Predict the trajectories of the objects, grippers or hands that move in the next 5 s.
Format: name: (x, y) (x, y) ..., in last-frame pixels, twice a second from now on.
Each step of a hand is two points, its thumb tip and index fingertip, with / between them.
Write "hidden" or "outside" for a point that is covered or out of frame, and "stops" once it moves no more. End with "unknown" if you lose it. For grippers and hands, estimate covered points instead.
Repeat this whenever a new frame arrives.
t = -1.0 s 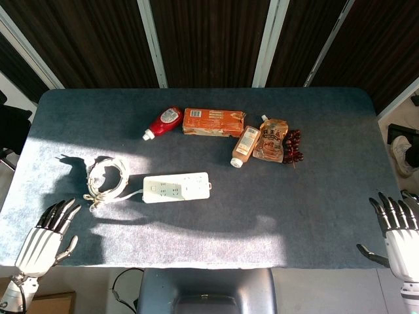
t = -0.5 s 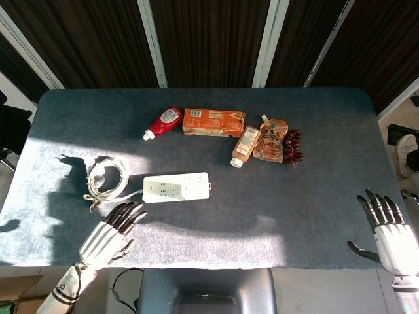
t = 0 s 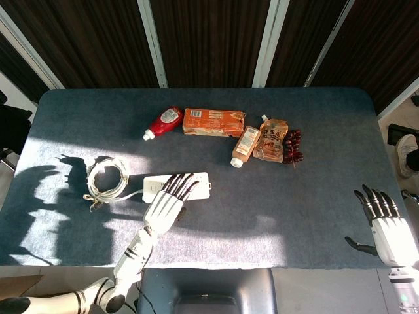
white power strip: (177, 187) (177, 187) (177, 187) (177, 187) (177, 187) (179, 188) (183, 192) (183, 194) (181, 196) stops
left robot hand: (185, 209)/(198, 181) (187, 204)/(200, 179) (187, 202)/(198, 177) (188, 201)/(198, 175) (190, 201)/(197, 177) (193, 201)/(197, 183) (196, 205)/(200, 188) stops
right robot hand: (346, 237)/(355, 191) (349, 240)/(358, 192) (348, 242)/(356, 193) (348, 242)/(356, 194) (348, 243)/(356, 194) (320, 233)/(316, 193) (267, 222)/(250, 199) (243, 216)/(223, 198) (231, 215)/(212, 198) (226, 217)/(207, 200) (225, 217)/(206, 200)

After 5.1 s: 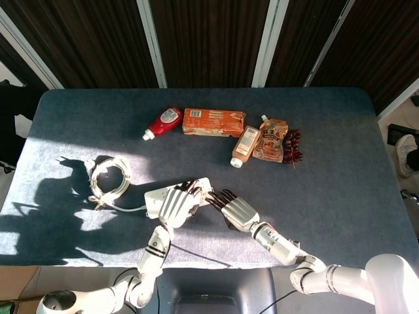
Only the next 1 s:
left robot hand: (197, 205)/(200, 189) (173, 198)/(177, 179) (128, 211)/(128, 190)
right robot hand: (225, 217)/(206, 200) (232, 209)/(213, 191) (254, 205)/(235, 182)

